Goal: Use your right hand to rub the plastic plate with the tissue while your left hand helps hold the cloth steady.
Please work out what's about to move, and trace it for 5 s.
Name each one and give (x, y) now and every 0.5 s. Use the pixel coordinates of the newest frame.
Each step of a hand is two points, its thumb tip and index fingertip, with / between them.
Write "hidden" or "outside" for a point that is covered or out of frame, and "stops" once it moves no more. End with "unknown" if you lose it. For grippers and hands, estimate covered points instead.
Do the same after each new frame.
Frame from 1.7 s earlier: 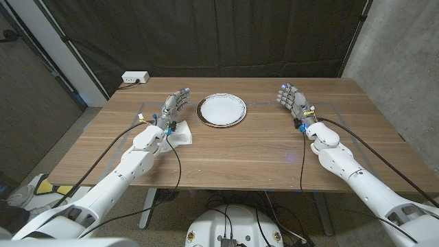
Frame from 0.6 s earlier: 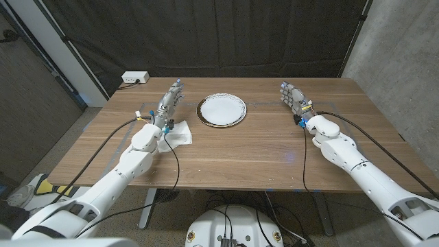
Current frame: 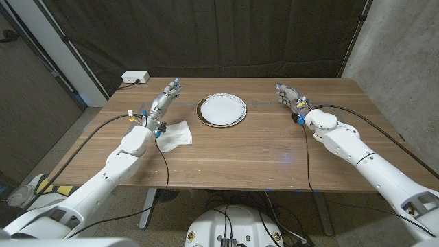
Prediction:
left robot hand: (181, 86)/(177, 79) (179, 93)/(177, 84) (177, 99)/(178, 89) (177, 105)/(178, 95) (177, 111)/(179, 100) (175, 119)/(178, 105) (172, 128)/(176, 109) (174, 136)/(179, 114) (175, 139)/(181, 119) (176, 142)/(183, 123) (177, 142)/(184, 124)
right robot hand: (281, 89)/(277, 84) (273, 90)/(268, 87) (265, 90)/(260, 89) (258, 91)/(252, 91) (253, 91)/(248, 93) (249, 91)/(244, 95) (244, 94)/(242, 99) (239, 100)/(241, 103) (236, 103)/(240, 105) (233, 107)/(240, 107) (233, 112)/(240, 109)

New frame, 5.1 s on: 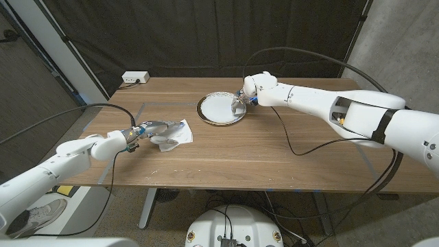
white tissue: (174, 135) (176, 134) (177, 133) (175, 132) (173, 124) (173, 107) (174, 93) (183, 85) (196, 78) (202, 79) (206, 89)
left robot hand: (178, 142)/(184, 124) (179, 141)/(185, 123) (180, 140)/(185, 127) (177, 136)/(182, 128) (174, 126)/(178, 120) (172, 110)/(176, 103) (173, 97)/(177, 89) (182, 90)/(186, 82) (195, 82)/(199, 73) (200, 83)/(205, 75) (205, 92)/(209, 85)

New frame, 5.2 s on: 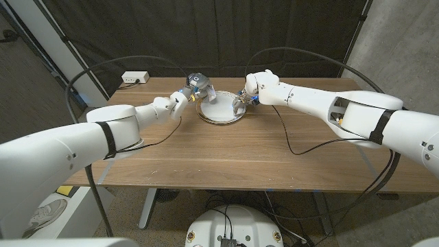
white tissue: (207, 93) (209, 101) (212, 104) (220, 109) (226, 113) (225, 112) (216, 110) (209, 102) (207, 96) (205, 90) (201, 80)
left robot hand: (206, 96)/(210, 89) (209, 104)/(213, 98) (211, 107)/(216, 101) (219, 113)/(225, 106) (224, 116)/(230, 109) (224, 116)/(230, 108) (216, 114)/(222, 106) (207, 106)/(213, 98) (205, 100)/(211, 92) (203, 94)/(208, 86) (199, 84)/(203, 75)

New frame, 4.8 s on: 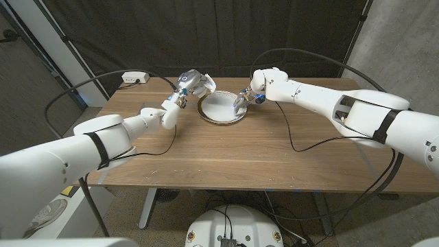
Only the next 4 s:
white tissue: (205, 86) (195, 71) (183, 67) (172, 70) (162, 75) (160, 85) (162, 91) (168, 96) (173, 102)
left robot hand: (203, 90)/(208, 82) (194, 74)/(196, 66) (182, 71)/(184, 62) (171, 70)/(173, 62) (162, 74)/(163, 67) (160, 83)/(161, 78) (160, 88)/(160, 82) (168, 83)/(163, 77) (176, 79)/(167, 71)
right robot hand: (235, 114)/(241, 110) (233, 111)/(239, 109) (230, 105)/(233, 104) (234, 94)/(230, 94) (239, 86)/(234, 85) (250, 81)/(243, 76) (256, 78)/(250, 71) stops

